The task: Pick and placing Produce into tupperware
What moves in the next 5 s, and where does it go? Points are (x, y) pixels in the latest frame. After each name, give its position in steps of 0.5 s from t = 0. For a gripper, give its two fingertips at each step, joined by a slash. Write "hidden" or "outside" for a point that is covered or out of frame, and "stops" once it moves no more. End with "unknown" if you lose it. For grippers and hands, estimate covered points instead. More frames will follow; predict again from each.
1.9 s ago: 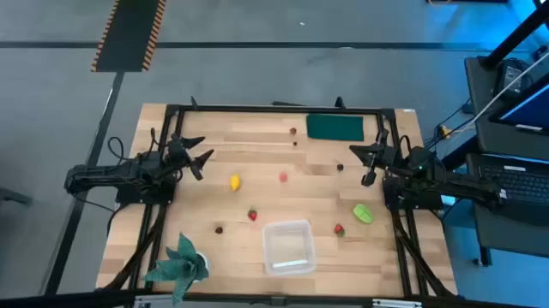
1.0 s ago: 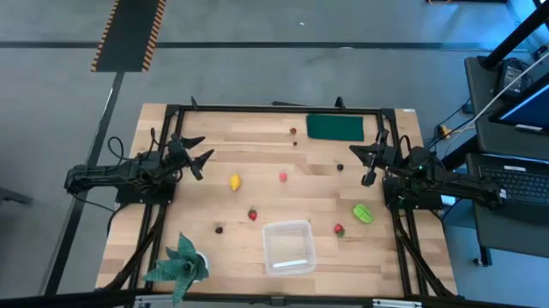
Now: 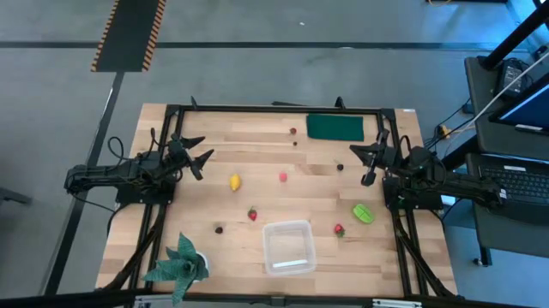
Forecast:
robot's right gripper: (350, 147)/(350, 147) (350, 146)/(350, 146) (350, 146)/(350, 146) (350, 146)/(351, 145) (351, 152)/(351, 144) (347, 147)/(350, 138) (337, 157)/(342, 149) (337, 162)/(341, 153) (338, 166)/(341, 158) (338, 168)/(341, 158) (336, 168)/(342, 154)

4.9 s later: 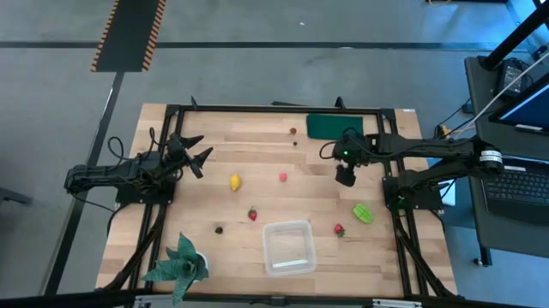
robot's right gripper: (337, 169)/(342, 154) (338, 171)/(349, 160) (335, 171)/(347, 162) (335, 173)/(345, 165) (338, 171)/(341, 168) (336, 171)/(339, 168) (307, 169)/(309, 166) (287, 189)/(286, 184) (292, 227)/(290, 221) (291, 243)/(289, 238) (291, 244)/(290, 238)

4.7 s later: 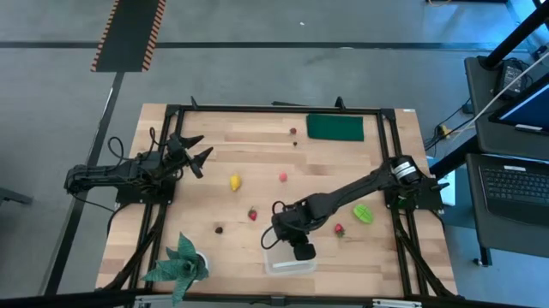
robot's right gripper: (292, 244)/(290, 238) (292, 244)/(290, 238) (294, 245)/(292, 236) (320, 220)/(319, 210) (338, 222)/(341, 210) (340, 237)/(340, 219) (337, 239)/(336, 221) (337, 239)/(336, 222) (341, 239)/(342, 222) stops

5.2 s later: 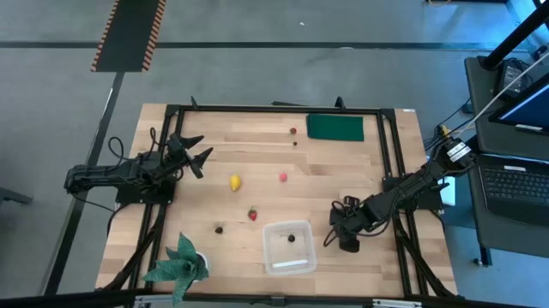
robot's right gripper: (340, 233)/(341, 224) (338, 235)/(340, 227) (337, 233)/(339, 225) (336, 231)/(337, 223) (335, 230)/(337, 222) (337, 232)/(338, 224) (337, 234)/(337, 226) (337, 234)/(337, 225) (336, 237)/(337, 223) (334, 236)/(336, 220) (329, 236)/(330, 220)

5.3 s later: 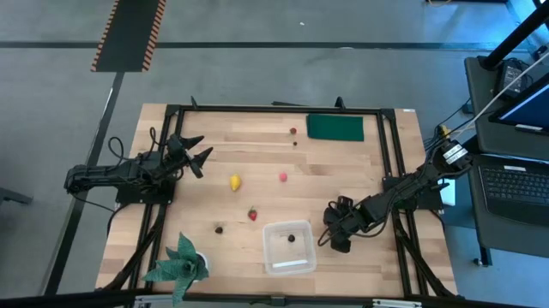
red strawberry: hidden hidden hidden hidden (298, 231) hidden hidden hidden (299, 245) stops
robot's right gripper: (329, 234)/(332, 218) (330, 230)/(331, 221) (331, 230)/(332, 222) (310, 233)/(311, 225) (298, 236)/(298, 227) (296, 244)/(297, 236) (297, 249)/(298, 240) (291, 248)/(292, 239) (300, 219)/(301, 208) (335, 195)/(337, 186) (355, 209)/(364, 198)

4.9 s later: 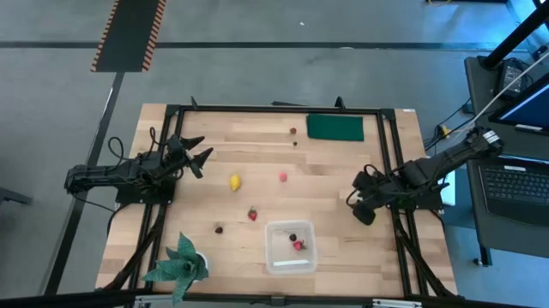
robot's right gripper: (352, 208)/(359, 197) (352, 214)/(360, 201) (351, 214)/(359, 202) (352, 214)/(361, 201) (358, 216)/(367, 202) (356, 220)/(365, 206) (356, 224)/(365, 211) (355, 225)/(365, 212) (357, 223)/(366, 212) (358, 222)/(363, 214) (347, 225)/(352, 217)

